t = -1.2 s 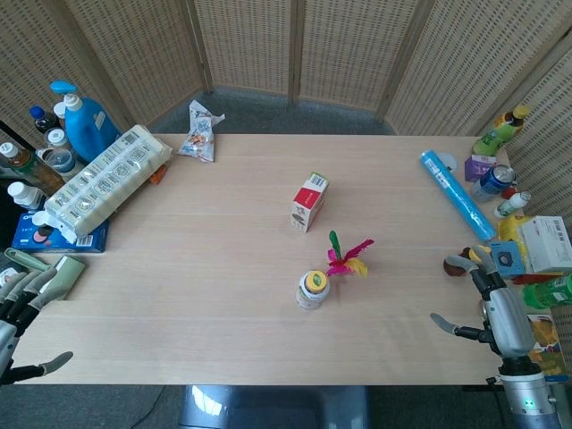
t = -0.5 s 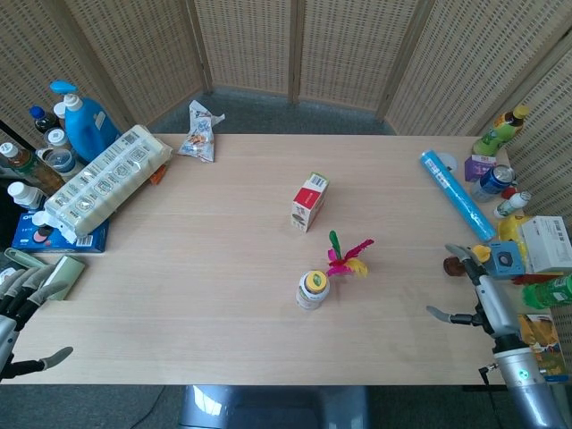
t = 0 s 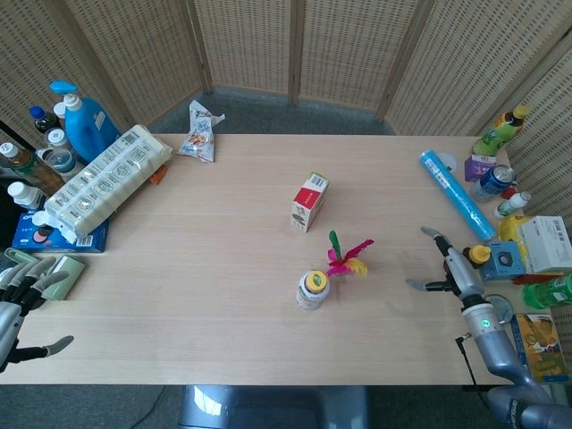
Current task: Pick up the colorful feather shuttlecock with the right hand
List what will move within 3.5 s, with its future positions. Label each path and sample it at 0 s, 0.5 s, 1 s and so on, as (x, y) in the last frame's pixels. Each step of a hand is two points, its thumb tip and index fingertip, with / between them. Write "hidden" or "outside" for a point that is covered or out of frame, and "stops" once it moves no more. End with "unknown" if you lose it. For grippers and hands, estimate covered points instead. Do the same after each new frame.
colorful feather shuttlecock: (345, 261) (345, 261) (345, 261) (344, 260) (348, 261) (360, 259) (371, 242) (376, 215)
right robot hand: (407, 281)/(422, 229) (376, 281)/(387, 229) (353, 281)/(362, 229) (341, 277)/(351, 226) (336, 272)/(344, 234) (339, 263)/(347, 243) (343, 246)/(356, 225) (343, 221)/(360, 194)

